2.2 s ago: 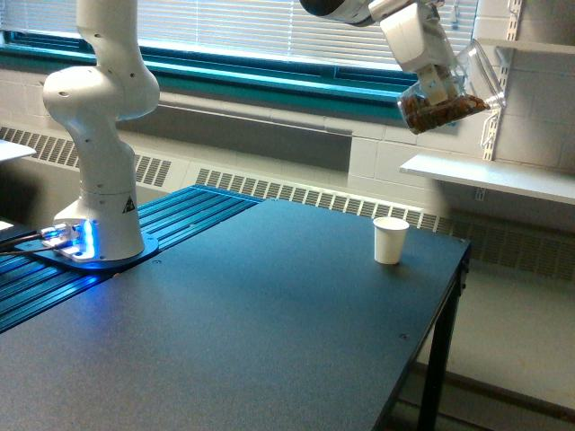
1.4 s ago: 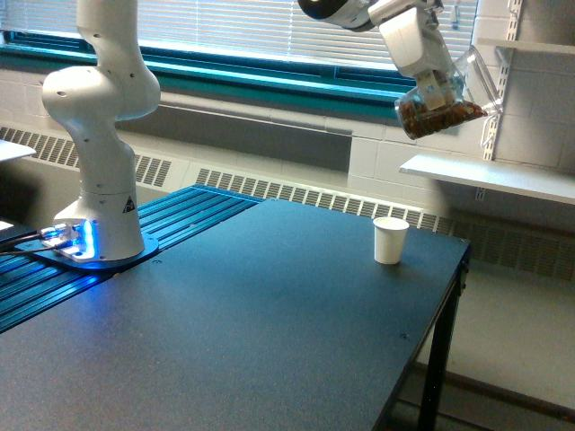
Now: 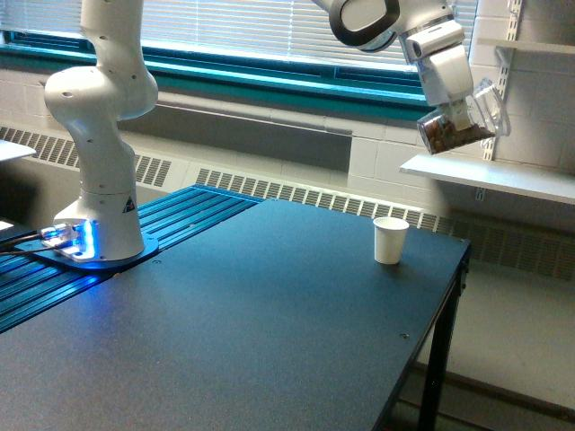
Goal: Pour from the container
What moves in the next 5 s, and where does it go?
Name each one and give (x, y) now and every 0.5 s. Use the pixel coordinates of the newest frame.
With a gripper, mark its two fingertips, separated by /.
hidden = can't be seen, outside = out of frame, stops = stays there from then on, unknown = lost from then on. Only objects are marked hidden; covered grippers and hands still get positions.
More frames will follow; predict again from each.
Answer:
clear plastic cup: (464, 119) (461, 119) (450, 119) (436, 119) (416, 125) (399, 133) (381, 142) (368, 151) (362, 162) (357, 172) (355, 181)
gripper: (457, 128)/(456, 128) (454, 126)/(453, 126) (443, 127)/(442, 127) (429, 126)/(428, 126) (410, 132)/(409, 132) (390, 139)/(389, 139) (376, 146)/(375, 146) (366, 156)/(365, 155) (359, 167)/(358, 167) (355, 177)/(355, 176) (353, 185)/(353, 184)

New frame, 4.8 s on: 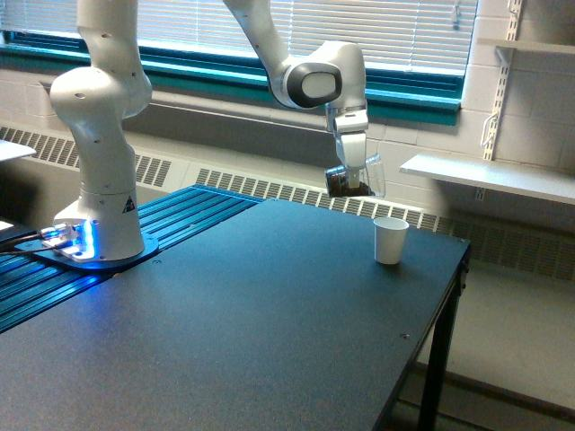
clear plastic cup: (356, 178) (355, 186) (357, 190) (358, 194) (360, 198) (365, 196) (364, 199) stops
gripper: (354, 182)/(353, 181) (353, 189)/(352, 188) (353, 192)/(352, 192) (356, 195)/(356, 194) (358, 200)/(358, 199) (364, 198)/(363, 197) (360, 202)/(360, 201) stops

